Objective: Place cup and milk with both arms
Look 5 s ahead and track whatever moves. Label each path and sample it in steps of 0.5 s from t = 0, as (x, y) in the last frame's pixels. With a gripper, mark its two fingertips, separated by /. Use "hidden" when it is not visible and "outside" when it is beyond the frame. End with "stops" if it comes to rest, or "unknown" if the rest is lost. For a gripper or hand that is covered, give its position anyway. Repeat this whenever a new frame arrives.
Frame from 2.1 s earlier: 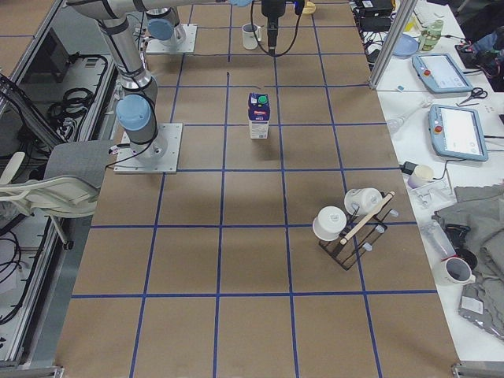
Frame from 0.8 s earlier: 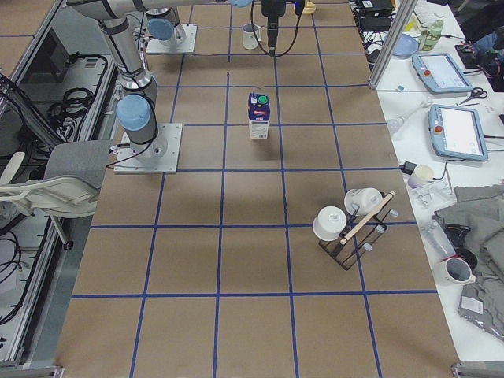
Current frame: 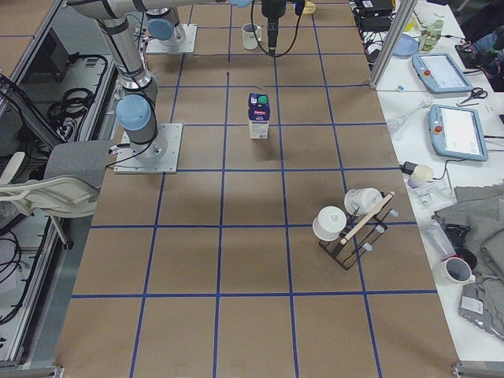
white mug: (250, 37) (250, 37) (250, 37) (250, 37) (250, 37) (253, 36) (261, 31) (272, 41) (282, 54) (285, 70) (285, 75)
robot's left gripper: outside outside outside (256, 9)/(255, 18) (251, 21)/(250, 28) (251, 26)/(251, 26) (263, 19)/(263, 19) (275, 29)/(275, 29) (282, 49)/(282, 49) (282, 61)/(282, 62) (280, 61)/(282, 63)

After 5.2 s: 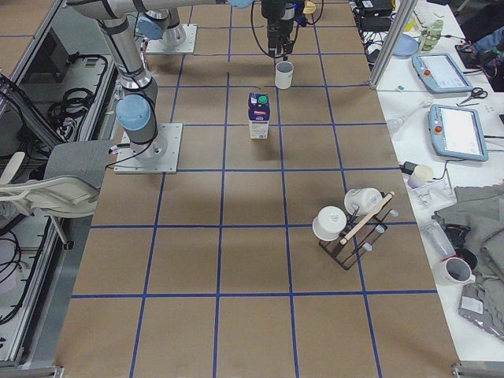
robot's left gripper: (280, 55)/(284, 59) (279, 11)/(285, 20) outside outside outside outside stops
robot's right gripper: (272, 41)/(272, 56) (273, 47)/(274, 62) (274, 74)/(275, 90) (268, 91)/(267, 107) (263, 96)/(263, 112) (262, 98)/(262, 113) (263, 96)/(262, 112) (261, 96)/(261, 111) (259, 97)/(259, 112) (256, 99)/(257, 114) (256, 101)/(257, 115)

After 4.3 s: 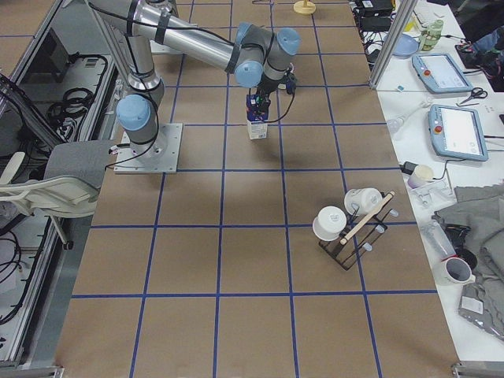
blue and white milk carton: (257, 117) (257, 116) (258, 116) (260, 115) (265, 112) (276, 100) (283, 90) (283, 82) stops
robot's right gripper: (257, 98)/(258, 114) (256, 100)/(257, 115) (256, 104)/(257, 113) (260, 103)/(261, 111) (264, 99)/(265, 106) (275, 87)/(275, 94) (285, 75)/(284, 81) (283, 68)/(283, 74) stops

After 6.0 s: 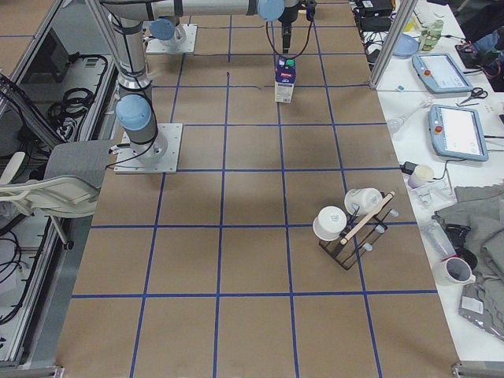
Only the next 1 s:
robot's right gripper: (284, 37)/(284, 52) (273, 40)/(277, 54) (269, 44)/(272, 59)

